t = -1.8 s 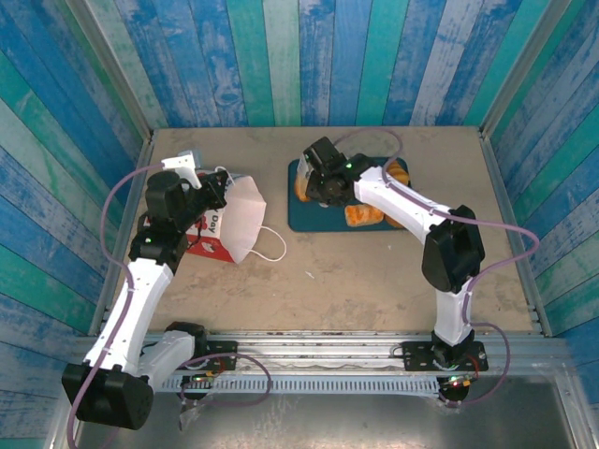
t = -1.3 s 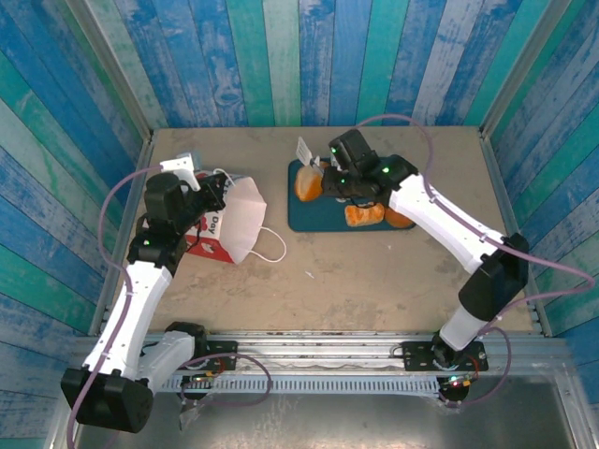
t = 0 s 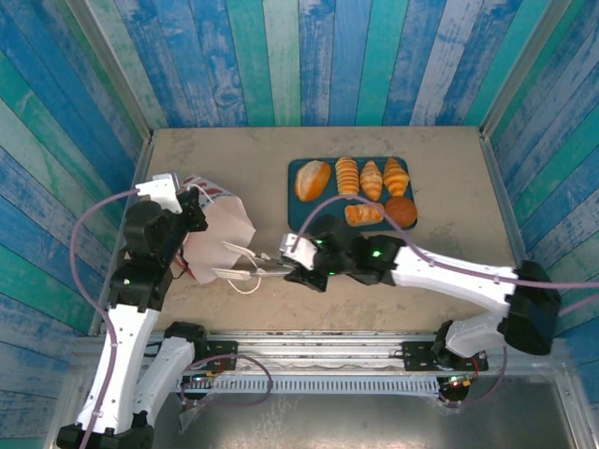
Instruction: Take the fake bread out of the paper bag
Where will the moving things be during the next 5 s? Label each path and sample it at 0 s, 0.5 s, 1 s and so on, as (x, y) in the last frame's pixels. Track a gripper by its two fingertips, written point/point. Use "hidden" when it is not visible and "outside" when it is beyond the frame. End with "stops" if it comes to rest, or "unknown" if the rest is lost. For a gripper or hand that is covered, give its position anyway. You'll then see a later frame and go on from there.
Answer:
white-tipped metal tongs: (262, 265) (239, 257) (222, 249) (212, 241) (205, 239) (201, 240) (206, 239) (223, 232) (241, 225) (245, 225) (249, 225)
robot's left gripper: (197, 189)/(197, 189) (201, 186)/(201, 186) (203, 185)/(203, 185) (205, 185)/(205, 185) (207, 186)/(207, 186) (209, 186)/(209, 186) (210, 185)/(210, 185) (210, 183)/(210, 183) (212, 183)/(212, 183) (220, 182)/(220, 182) (219, 181)/(219, 181)
robot's right gripper: (286, 278)/(289, 266) (248, 264)/(255, 254) (231, 265)/(240, 263) (216, 248)/(225, 250) (211, 248)/(220, 250) (206, 248)/(216, 250) (209, 249)/(215, 250) (229, 239)/(235, 238) (249, 241)/(257, 237) (257, 233)/(266, 231) (252, 235)/(258, 234)

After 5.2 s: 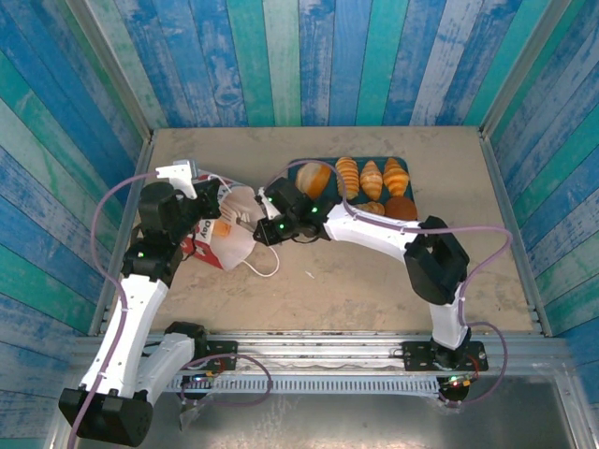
white-tipped metal tongs: (251, 225) (253, 237) (255, 249) (256, 257) (254, 249) (254, 249) (256, 253) (257, 257) (260, 259) (260, 256) (259, 250)
triangular reddish-orange bread: (213, 224) (215, 230) (216, 236) (217, 241) (214, 239) (214, 239) (214, 239) (215, 239) (216, 241) (219, 241) (222, 241)
robot's right gripper: (255, 237)/(260, 236) (271, 230)/(276, 225) (273, 254)/(274, 246) (274, 261)/(276, 251) (273, 253)/(276, 238) (268, 253)/(271, 239) (281, 275)/(287, 251) (279, 276)/(283, 251) (275, 271)/(279, 254) (279, 267)/(282, 251) (276, 264)/(280, 249)

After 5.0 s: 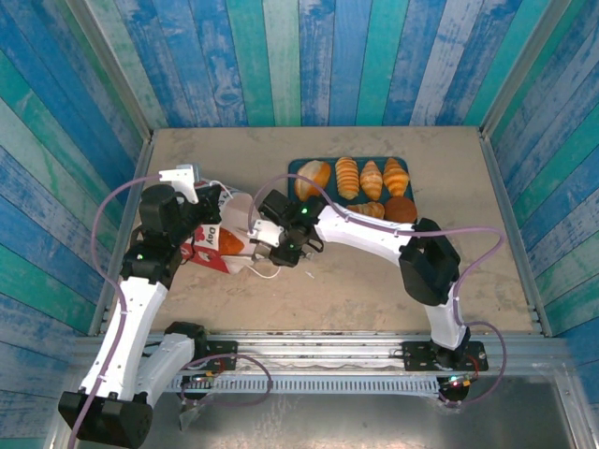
white-tipped metal tongs: (259, 250) (256, 249) (253, 246) (250, 243) (263, 238) (277, 239) (282, 239) (311, 236) (339, 234) (351, 234) (350, 234)
triangular reddish-orange bread: (222, 241) (221, 241) (220, 239) (220, 238) (226, 232) (236, 232) (240, 230) (269, 222) (298, 215) (311, 215) (313, 217)
robot's left gripper: (220, 187)/(220, 187) (220, 186)/(220, 186) (219, 185)/(219, 185) (219, 185)/(219, 185) (219, 185)/(219, 185) (220, 183)/(220, 183) (220, 182)/(220, 182) (218, 181)/(218, 181) (211, 180)/(211, 180) stops
robot's right gripper: (276, 264)/(281, 249) (269, 261)/(275, 244) (265, 264)/(271, 249) (265, 258)/(269, 248) (271, 250)/(276, 239) (288, 251)/(292, 241) (284, 252)/(288, 243) (308, 252)/(311, 244) (347, 246)/(353, 238) (357, 246)/(363, 240) (356, 247)/(363, 239)

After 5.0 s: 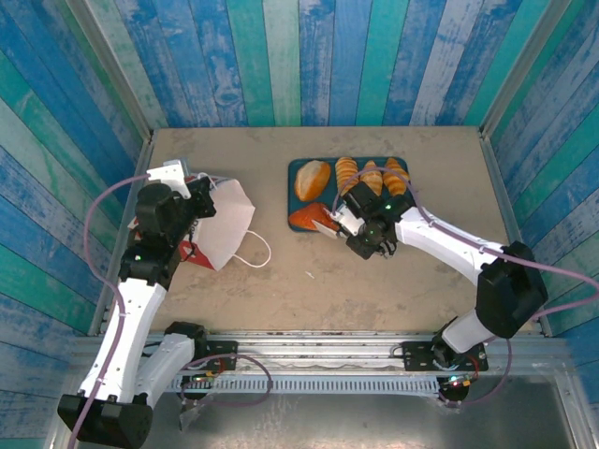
white-tipped metal tongs: (350, 234) (354, 233) (350, 232) (349, 230) (351, 229) (351, 228) (351, 225) (367, 217) (399, 206) (430, 195) (446, 197)
robot's right gripper: (356, 247)/(363, 239) (360, 245)/(368, 235) (358, 245)/(365, 236) (356, 238)/(364, 227) (361, 241)/(369, 229) (357, 238)/(365, 227) (360, 237)/(368, 226) (358, 230)/(366, 220) (374, 205)/(383, 196) (432, 193)/(445, 190) (442, 213)/(454, 215)

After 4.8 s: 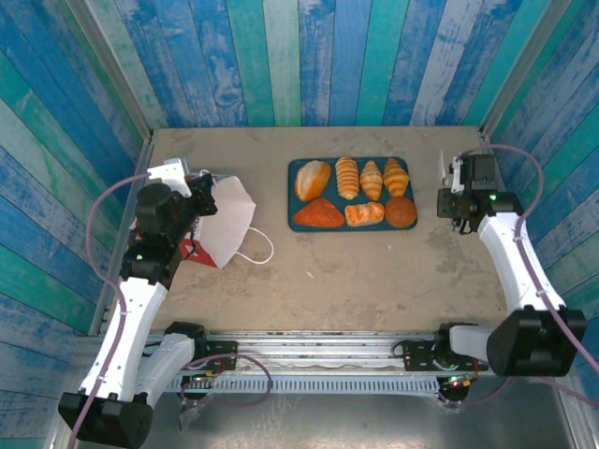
red and white paper bag: (203, 219) (203, 219) (203, 219) (204, 219) (205, 217) (207, 215) (210, 208) (215, 197) (234, 173) (240, 163) (236, 162)
white-tipped metal tongs: (447, 189) (444, 206) (444, 214) (445, 216) stops
robot's left gripper: (210, 176)/(210, 176) (210, 176)/(210, 176) (210, 176)/(210, 176) (211, 176)/(211, 176) (211, 174)/(211, 174) (211, 170)/(211, 170) (212, 170)/(212, 170) (212, 149)/(212, 149) (215, 113)/(215, 113) (218, 101)/(218, 101) (206, 105)/(223, 100)
robot's right gripper: (444, 202)/(457, 202) (438, 219)/(451, 221) (434, 231)/(451, 233) (434, 231)/(456, 234) (404, 181)/(424, 184) (282, 240)/(297, 236) (271, 251)/(275, 250) (275, 197)/(275, 197) (283, 149)/(283, 149) (290, 145)/(290, 145) (284, 140)/(292, 140)

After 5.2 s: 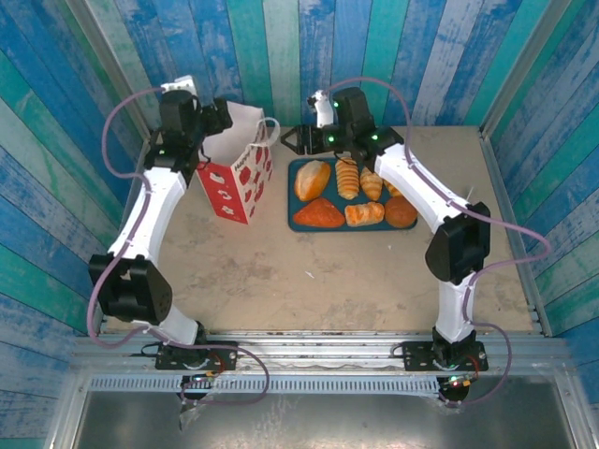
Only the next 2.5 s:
robot's left gripper: (191, 110)/(224, 101) (146, 134)/(183, 120) (168, 224)/(197, 210) (180, 217)/(211, 210) (184, 206)/(215, 201) (180, 204)/(211, 198)
robot's right gripper: (282, 139)/(300, 137) (360, 135)/(400, 124) (436, 216)/(473, 220) (414, 210)/(446, 208) (404, 205)/(437, 201) (409, 201)/(442, 199)

